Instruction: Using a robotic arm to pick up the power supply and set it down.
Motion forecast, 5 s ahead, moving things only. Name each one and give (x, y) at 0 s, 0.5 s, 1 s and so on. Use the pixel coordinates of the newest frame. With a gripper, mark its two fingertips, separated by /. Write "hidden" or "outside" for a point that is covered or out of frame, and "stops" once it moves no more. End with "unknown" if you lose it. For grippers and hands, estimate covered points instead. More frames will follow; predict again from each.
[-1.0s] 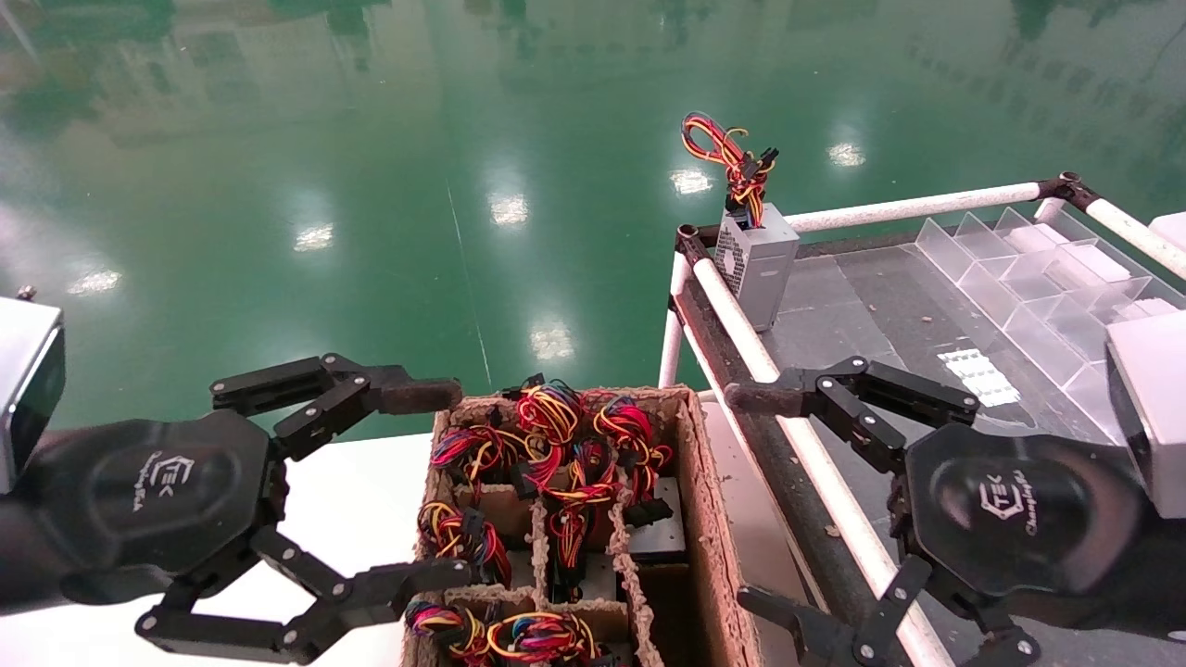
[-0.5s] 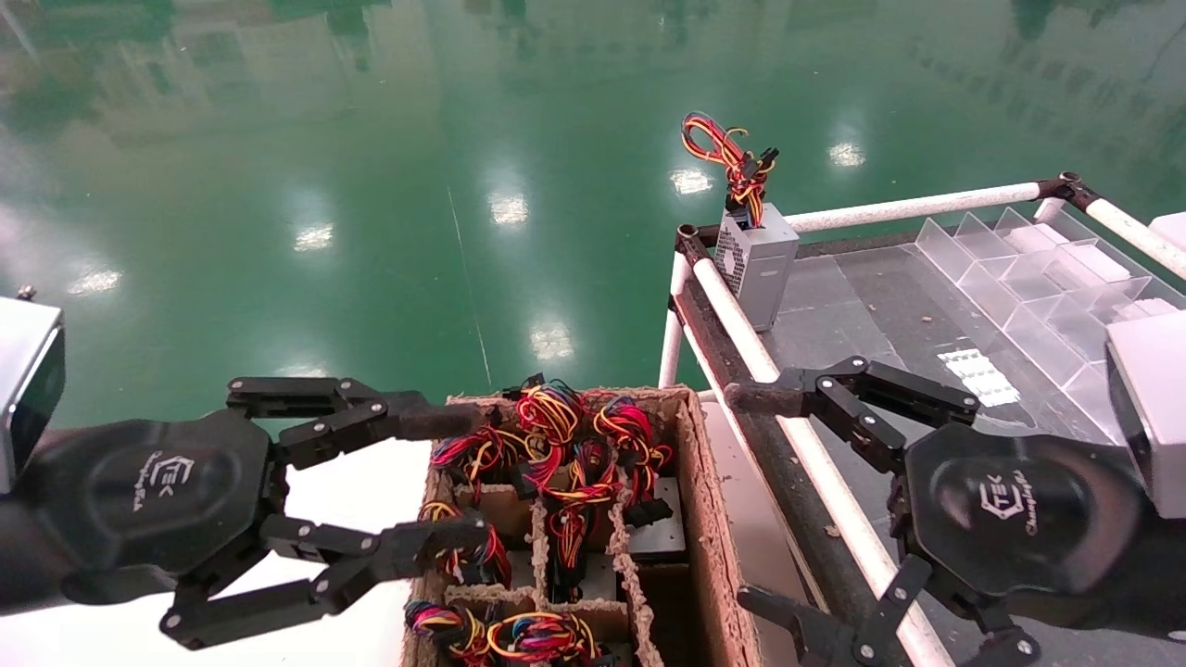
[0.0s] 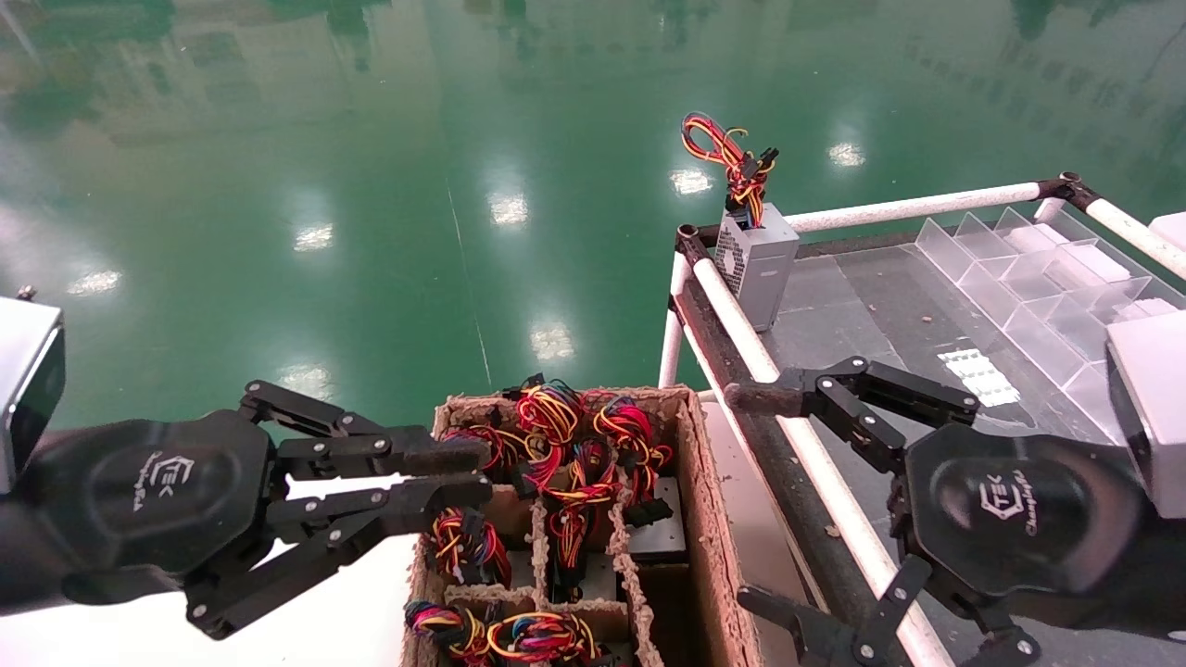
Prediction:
grey power supply with colored cables: (647, 511) (647, 511) (647, 511) (647, 511) (647, 511) (647, 511) (647, 511) (647, 511) (647, 504) (657, 452) (690, 341)
robot's left gripper: (401, 511)/(402, 465) (404, 493)/(404, 482) (404, 499)/(404, 475) (395, 532)/(397, 448) (376, 569)/(382, 423) (365, 584)/(374, 415) stops
robot's right gripper: (689, 657)/(691, 479) (689, 657)/(691, 479) (672, 585)/(685, 443) (621, 458)/(648, 376) (583, 461)/(607, 390) (571, 469)/(594, 403) (578, 457)/(595, 411) (584, 440)/(592, 422) (589, 423)/(590, 419) (601, 348)/(603, 344) (660, 186)/(662, 183)

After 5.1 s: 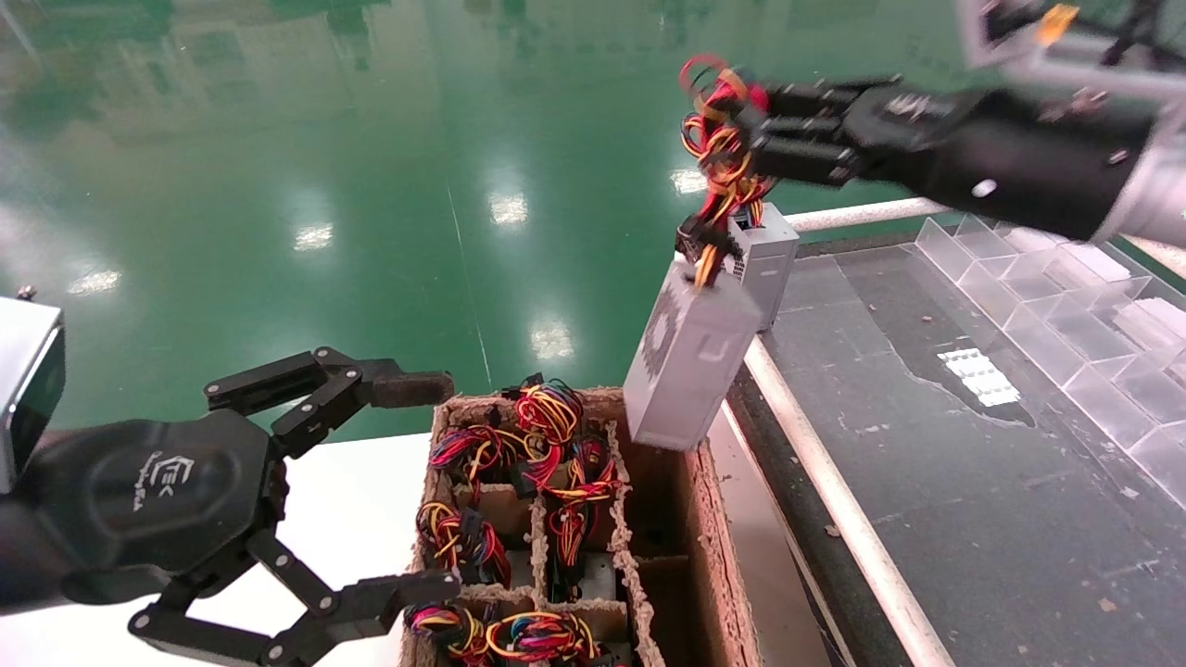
grey power supply with colored cables: (695, 326) (796, 262) (831, 258) (856, 258) (840, 258) (830, 258) (815, 239) (809, 232) (810, 243) stops
robot's right gripper: (672, 166)/(674, 163) (779, 112)/(782, 110) (859, 118)/(863, 116) (857, 114)/(860, 112) (825, 118)/(827, 116) (808, 116)/(811, 113) (774, 103)/(777, 101) (756, 105)/(759, 102) (760, 113)/(765, 108) (759, 111)/(780, 94) (758, 65)/(809, 36)

